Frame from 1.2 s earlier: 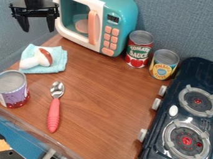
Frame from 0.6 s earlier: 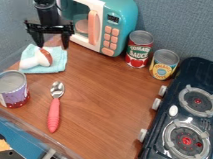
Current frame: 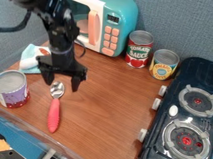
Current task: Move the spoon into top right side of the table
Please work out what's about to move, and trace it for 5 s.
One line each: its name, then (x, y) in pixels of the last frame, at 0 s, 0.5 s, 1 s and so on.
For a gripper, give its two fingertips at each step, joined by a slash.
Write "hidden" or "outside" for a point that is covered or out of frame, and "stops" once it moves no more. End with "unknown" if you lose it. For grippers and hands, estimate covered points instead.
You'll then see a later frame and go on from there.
spoon with pink handle: (55, 107) (55, 107) (55, 107) (56, 107) (57, 107) (58, 107) (56, 106) (68, 100) (99, 69) (119, 68) (122, 68)
black robot gripper: (49, 85)/(74, 92) (42, 101)/(67, 110) (39, 109)/(64, 118) (43, 112)/(63, 120) (49, 114)/(61, 118) (48, 115)/(62, 119) (48, 112)/(61, 117) (60, 106)/(72, 109) (95, 80)/(109, 77) (118, 76)/(128, 71) (124, 76)/(131, 70)

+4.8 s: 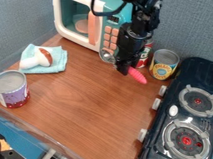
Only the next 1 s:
spoon with pink handle: (123, 67) (121, 71) (123, 76)
black robot gripper: (125, 75)/(132, 69) (123, 78)/(131, 72) (123, 82)/(131, 76)

